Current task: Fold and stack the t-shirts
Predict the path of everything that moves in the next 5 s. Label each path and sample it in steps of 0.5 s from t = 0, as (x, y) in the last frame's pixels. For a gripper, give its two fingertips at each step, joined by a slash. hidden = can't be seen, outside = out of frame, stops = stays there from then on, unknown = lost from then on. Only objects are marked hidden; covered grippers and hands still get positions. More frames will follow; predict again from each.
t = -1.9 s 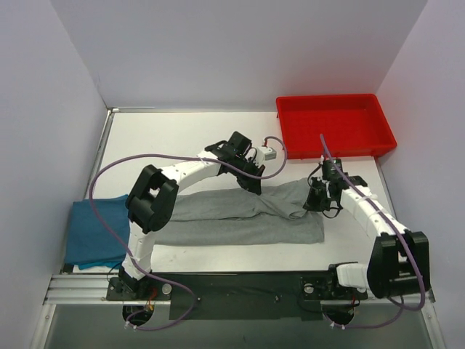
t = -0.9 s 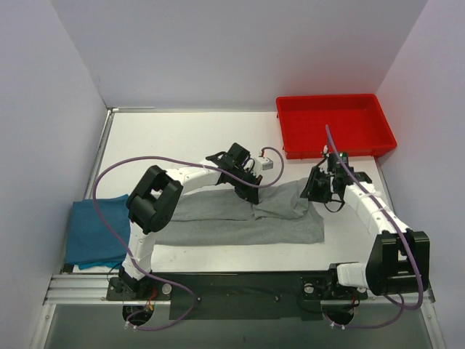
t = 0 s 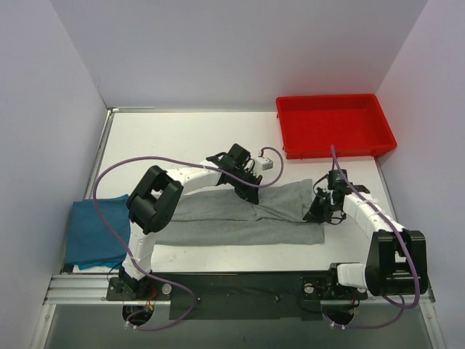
grey t-shirt: (235, 217) (235, 218) (235, 218) (235, 218) (235, 218) (235, 218) (235, 218) (235, 218) (234, 218) (228, 214) (221, 211)
robot's left gripper: (258, 202)/(258, 202) (259, 204)/(259, 204) (260, 204)/(260, 204) (260, 204)/(260, 204) (257, 200)/(263, 206) (266, 186)/(268, 190) (263, 209)/(263, 210) (265, 188)/(266, 193) (166, 185)/(170, 188) (152, 224)/(154, 228) (156, 234)/(158, 240)
robot's right gripper: (304, 220)/(304, 220) (307, 216)/(313, 219) (296, 201)/(301, 203) (302, 194)/(302, 194) (302, 193)/(307, 194) (300, 185)/(300, 185) (298, 216)/(298, 216) (307, 187)/(307, 187) (301, 195)/(301, 195) (268, 165)/(268, 165) (254, 149)/(256, 149)

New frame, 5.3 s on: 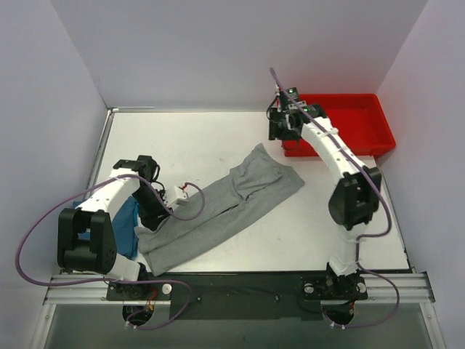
grey t-shirt: (217, 209) (217, 209) (217, 209) (215, 209) (211, 208) (213, 201) (219, 191) stops
robot's left gripper: (153, 221)/(155, 231) (193, 154)/(201, 164) (255, 145)/(266, 153) (252, 147)/(262, 153) (232, 144)/(243, 148) (224, 130)/(236, 133) (222, 125)/(235, 128) (210, 97)/(226, 106) (166, 140)/(185, 147) (146, 172)/(165, 171) (154, 174)/(171, 177)
robot's right gripper: (272, 139)/(280, 139) (299, 187)/(307, 190) (294, 181)/(300, 185) (291, 177)/(291, 177) (265, 161)/(265, 161) (260, 133)/(260, 133) (255, 119)/(259, 122) (248, 100)/(268, 107) (222, 231)/(227, 218) (215, 261)/(211, 243) (218, 257)/(218, 256)

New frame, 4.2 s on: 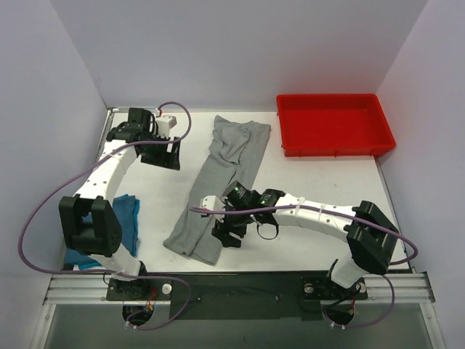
grey t-shirt: (220, 190) (220, 190) (228, 197) (233, 202) (233, 202) (233, 202) (233, 202) (233, 199) (234, 185) (235, 177) (235, 174)
robot's left gripper: (160, 164)/(179, 168) (147, 174)/(166, 174) (177, 185)/(185, 197) (193, 237)/(177, 257) (202, 272)/(182, 286) (201, 270)/(195, 275) (200, 271)/(199, 272) (199, 270)/(199, 270) (209, 218)/(209, 219) (214, 180)/(214, 180) (215, 171)/(215, 171)
robot's right gripper: (223, 245)/(225, 230) (215, 262)/(211, 248) (238, 266)/(238, 266) (246, 272)/(245, 255) (245, 279)/(251, 266) (257, 285)/(251, 270) (250, 282)/(243, 268) (247, 275)/(247, 275) (249, 225)/(249, 225) (257, 188)/(257, 188) (255, 176)/(255, 176)

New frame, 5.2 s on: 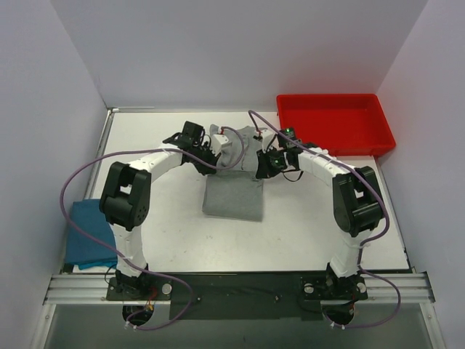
grey t-shirt: (235, 174) (235, 174) (235, 174) (235, 175) (235, 175) (237, 178) (239, 187) (232, 220) (235, 223) (236, 216) (235, 214)
robot's left gripper: (215, 171)/(215, 172) (209, 152)/(215, 161) (219, 196)/(220, 199) (209, 201)/(210, 208) (217, 214)/(212, 232) (214, 213)/(212, 220) (207, 213)/(207, 213) (199, 217)/(199, 217) (215, 198)/(215, 198) (219, 188)/(219, 188) (218, 163)/(223, 172)
robot's right gripper: (257, 176)/(257, 176) (262, 169)/(270, 167) (250, 198)/(250, 198) (258, 210)/(258, 210) (254, 229)/(257, 214) (256, 221)/(256, 214) (255, 229)/(255, 229) (256, 239)/(256, 239) (266, 212)/(266, 212) (266, 202)/(266, 202) (272, 180)/(278, 179)

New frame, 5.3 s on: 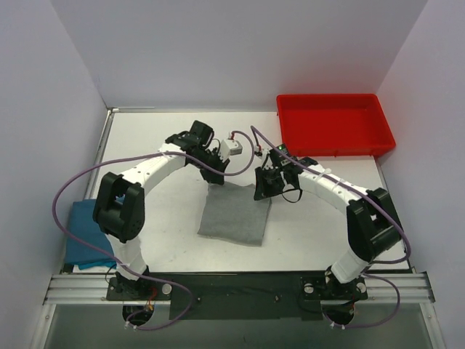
grey t-shirt: (235, 214) (235, 209) (235, 206) (234, 207) (233, 208) (199, 217) (167, 218) (134, 219) (108, 220) (104, 221) (102, 222)
robot's left gripper: (223, 183)/(223, 183) (220, 184)/(220, 185) (202, 165)/(216, 169) (205, 198)/(220, 198) (220, 200)/(220, 200) (177, 205)/(177, 205) (125, 207)/(126, 207) (103, 208)/(103, 208) (83, 204)/(83, 204) (76, 207)/(76, 207) (61, 205)/(78, 222)
robot's right gripper: (255, 198)/(255, 198) (259, 199)/(259, 199) (258, 189)/(271, 189) (265, 207)/(279, 207) (273, 203)/(287, 204) (274, 200)/(289, 200) (267, 187)/(281, 185) stops

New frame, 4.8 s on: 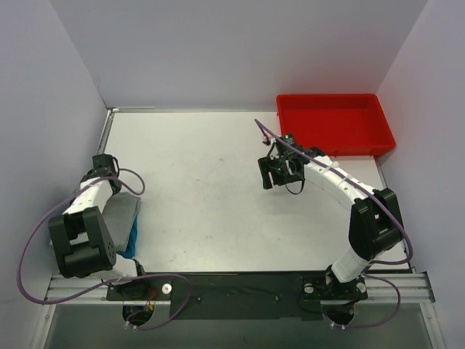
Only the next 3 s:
robot's left gripper: (69, 208)/(78, 216) (69, 188)/(77, 193) (119, 227)/(119, 227) (124, 211)/(133, 216) (161, 183)/(177, 198) (160, 192)/(180, 200) (153, 198)/(175, 204)
robot's right gripper: (265, 187)/(279, 183) (266, 187)/(279, 183) (266, 187)/(280, 183) (274, 190)/(288, 186) (300, 184)/(324, 186) (313, 193)/(337, 198) (312, 193)/(336, 197)

